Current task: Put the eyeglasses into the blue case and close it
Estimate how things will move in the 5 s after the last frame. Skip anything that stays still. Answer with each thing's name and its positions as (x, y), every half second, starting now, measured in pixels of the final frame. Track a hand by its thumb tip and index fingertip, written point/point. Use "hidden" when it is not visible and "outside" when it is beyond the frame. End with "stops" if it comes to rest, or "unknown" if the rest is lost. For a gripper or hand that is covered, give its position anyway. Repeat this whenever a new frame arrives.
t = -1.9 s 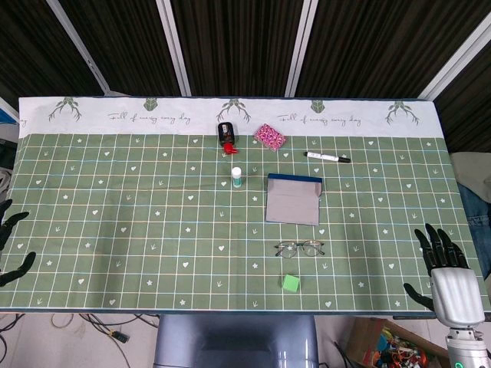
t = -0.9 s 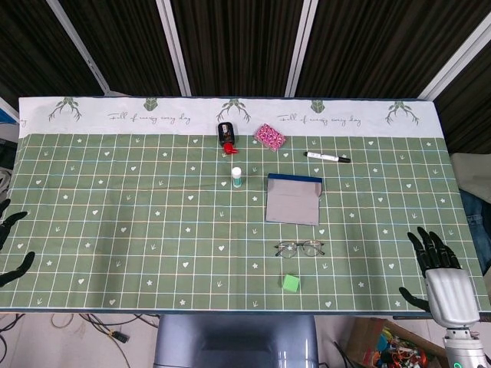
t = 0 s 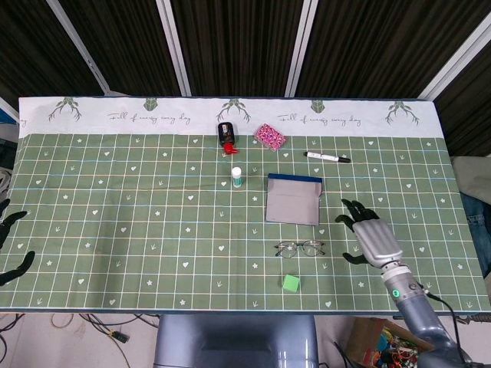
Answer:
wire-frame eyeglasses: (300, 248) (300, 248) (300, 248) (300, 248) (300, 248) (300, 248) (298, 247) (298, 237) (301, 215) (301, 197) (300, 191)
right robot hand: (344, 255)/(336, 221) (311, 250)/(307, 229) (304, 248)/(303, 233) (302, 250)/(301, 237) (300, 248)/(301, 239) (299, 248)/(299, 242) (298, 246)/(299, 242) (298, 236)/(299, 233) (301, 214)/(302, 210) (301, 196)/(302, 193) (299, 190)/(300, 187)

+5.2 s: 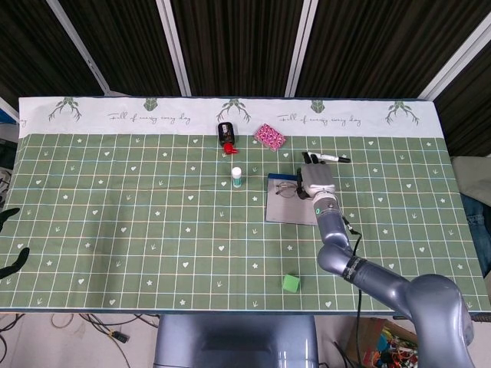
right robot hand: (298, 189)/(299, 186) (292, 189)/(292, 186) (292, 189)/(292, 186) (292, 191)/(293, 188) (293, 199)/(292, 187) (294, 201)/(291, 181) (293, 216)/(287, 182) (300, 228)/(292, 192) stops

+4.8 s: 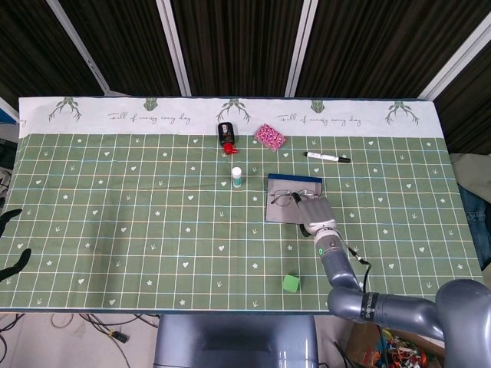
wire-frame eyeglasses: (294, 197) (294, 197) (294, 196) (297, 193) (297, 191) (297, 187) stops
right robot hand: (301, 225)/(294, 194) (301, 226)/(294, 195) (302, 226)/(295, 195) (304, 223)/(298, 192) (304, 219)/(298, 188) (304, 214)/(298, 184) (305, 213)/(299, 181) (301, 220)/(294, 182) (297, 228)/(291, 187) stops

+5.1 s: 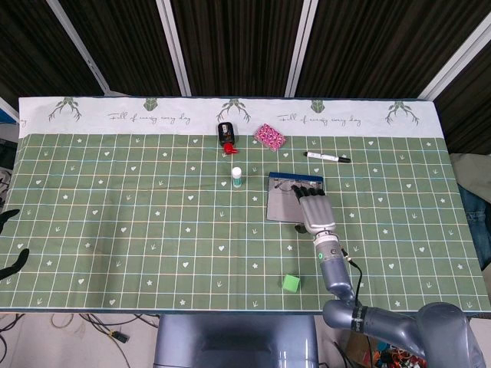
wire-frame eyeglasses: (298, 185) (298, 185) (298, 185) (298, 185) (298, 182) (297, 177) (297, 175) (297, 175) (297, 175) (296, 176) (294, 185)
blue glasses case: (295, 198) (295, 198) (295, 198) (295, 198) (295, 193) (294, 185) (294, 180) (294, 179) (294, 179) (293, 181) (292, 190)
right robot hand: (296, 227)/(292, 186) (295, 226)/(292, 188) (295, 223)/(293, 187) (296, 223)/(295, 189) (297, 218)/(295, 187) (297, 208)/(294, 182) (300, 195)/(301, 169) (297, 195)/(297, 184) (296, 195)/(297, 191) (293, 199)/(295, 195) (295, 208)/(295, 204)

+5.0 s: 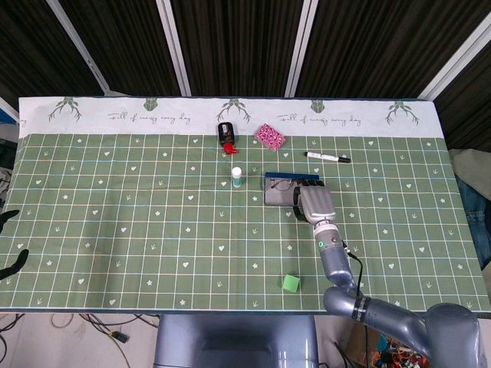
wire-frame eyeglasses: (294, 185) (295, 204) (295, 206) (293, 202) (292, 199) (292, 199) hidden hidden hidden hidden hidden
blue glasses case: (292, 190) (293, 206) (292, 207) (290, 203) (289, 200) (289, 199) (291, 198) (292, 196) stops
right robot hand: (295, 208)/(295, 204) (301, 221)/(301, 217) (300, 218)/(301, 214) (297, 212)/(298, 207) (296, 208)/(297, 203) (296, 203)/(297, 199) (297, 199)/(298, 194) (298, 195)/(298, 188) (298, 193)/(295, 171) (303, 194)/(300, 159) (328, 208)/(330, 160)

